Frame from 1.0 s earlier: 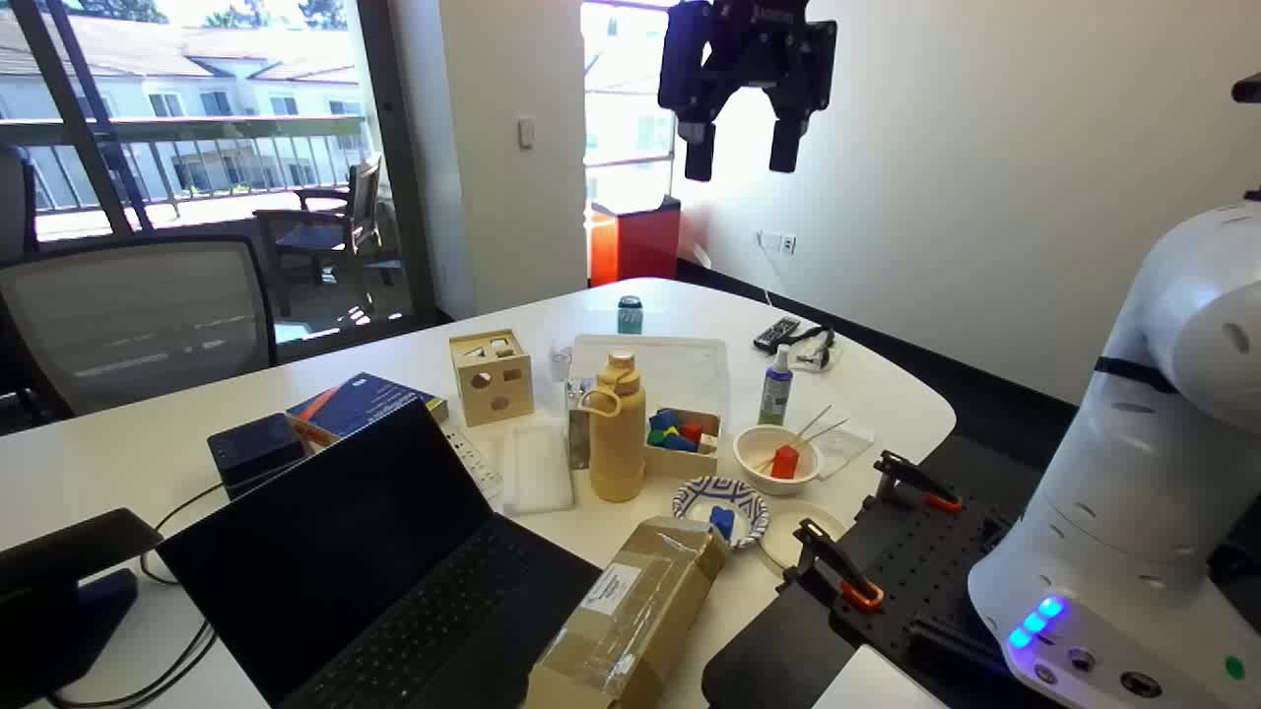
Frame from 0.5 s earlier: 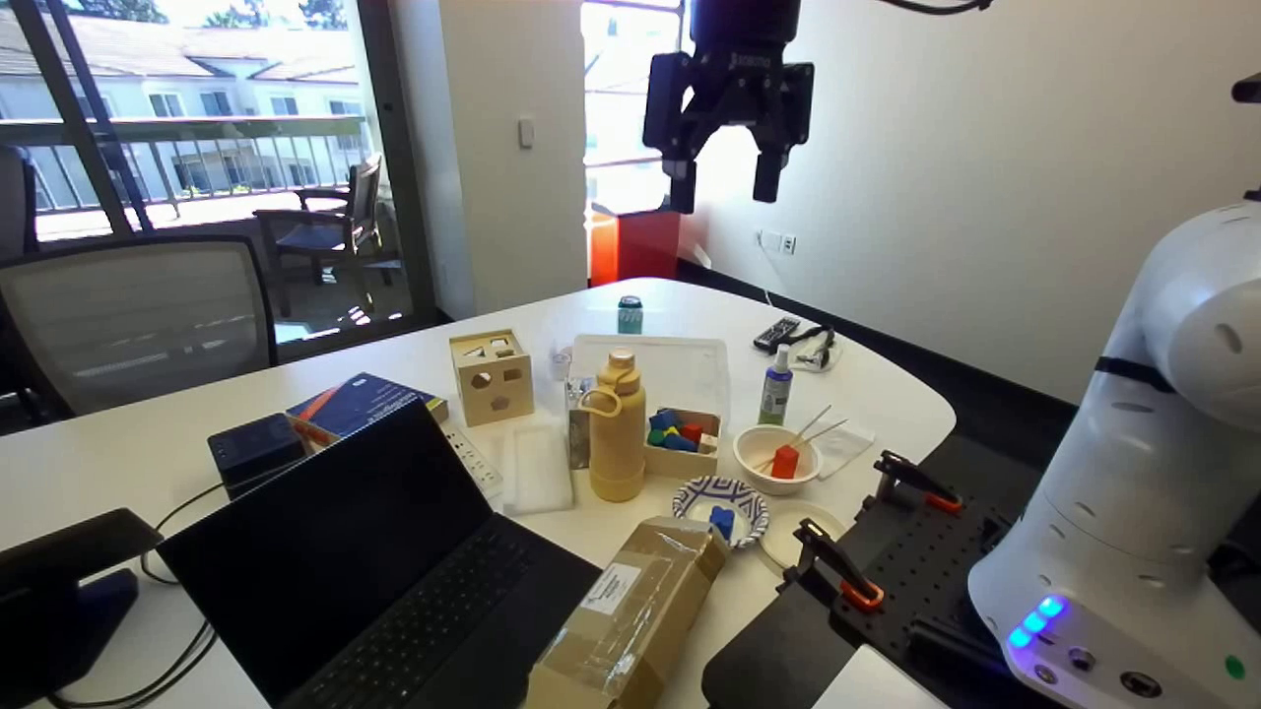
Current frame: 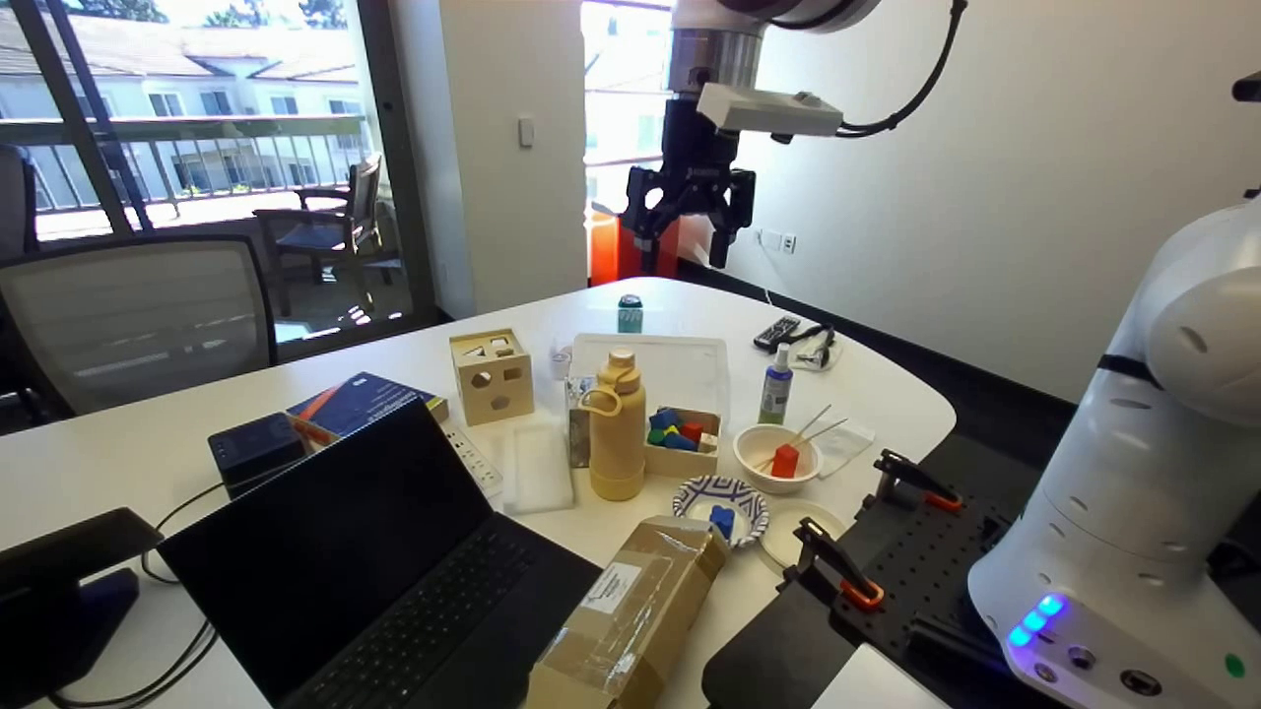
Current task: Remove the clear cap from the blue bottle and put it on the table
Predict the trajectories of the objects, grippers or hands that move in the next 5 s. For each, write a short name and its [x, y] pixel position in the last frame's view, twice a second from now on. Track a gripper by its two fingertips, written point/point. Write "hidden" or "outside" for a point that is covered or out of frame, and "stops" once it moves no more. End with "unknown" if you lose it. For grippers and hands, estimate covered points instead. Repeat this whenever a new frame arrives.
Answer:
clear bottle cap: [782, 356] [782, 356] [782, 356] [782, 356] [782, 356] [782, 356] [782, 356] [782, 356] [784, 350] [785, 330] [797, 346]
gripper: [712, 266]/[650, 272] [737, 293]/[683, 296] [779, 298]/[727, 300] [808, 311]/[758, 311] [814, 334]/[765, 329] [815, 348]/[768, 340] [808, 354]/[763, 347] [790, 360]/[770, 357] [792, 354]/[779, 352] [790, 331]/[777, 328] [811, 316]/[798, 312]

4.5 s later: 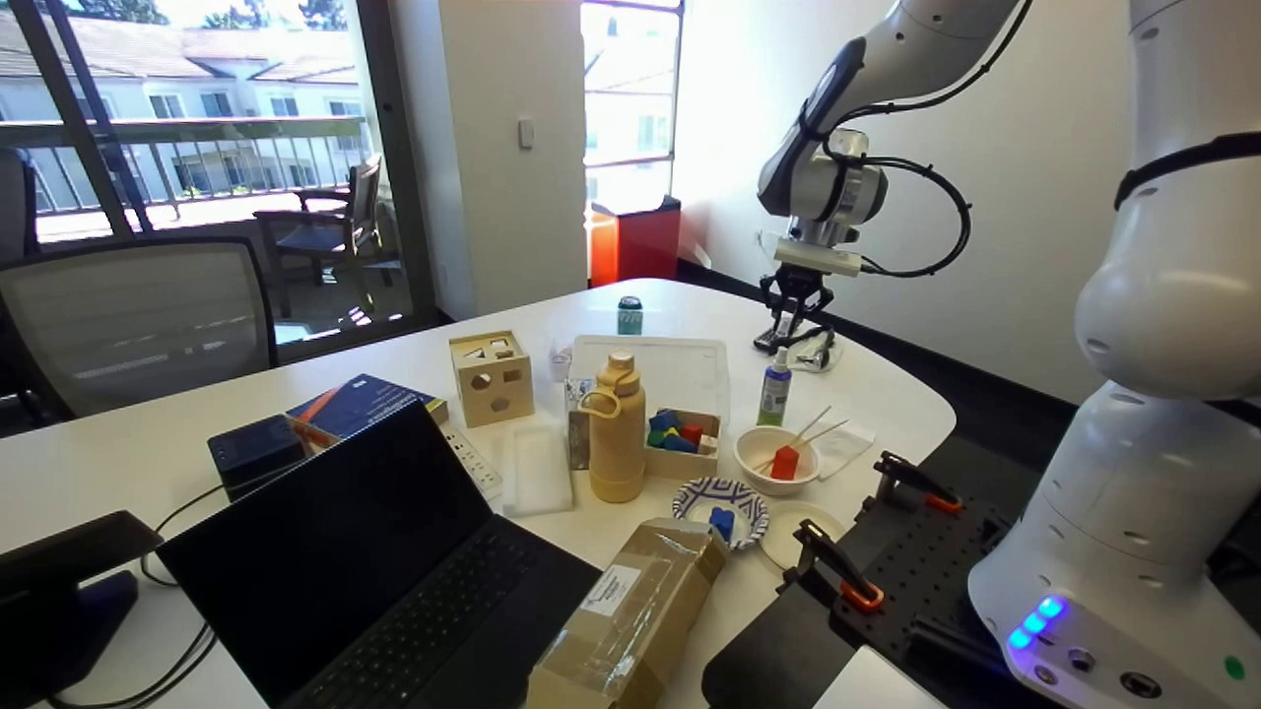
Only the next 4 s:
clear bottle cap: [784, 329] [796, 345] [808, 360] [795, 386] hidden hidden hidden hidden hidden
gripper: [790, 333]/[778, 330] [808, 315]/[796, 311] [821, 368]/[809, 364] [805, 396]/[794, 391] [791, 403]/[781, 399] [794, 403]/[768, 391] [795, 380]/[760, 364] [797, 345]/[756, 332] [810, 344]/[762, 333]

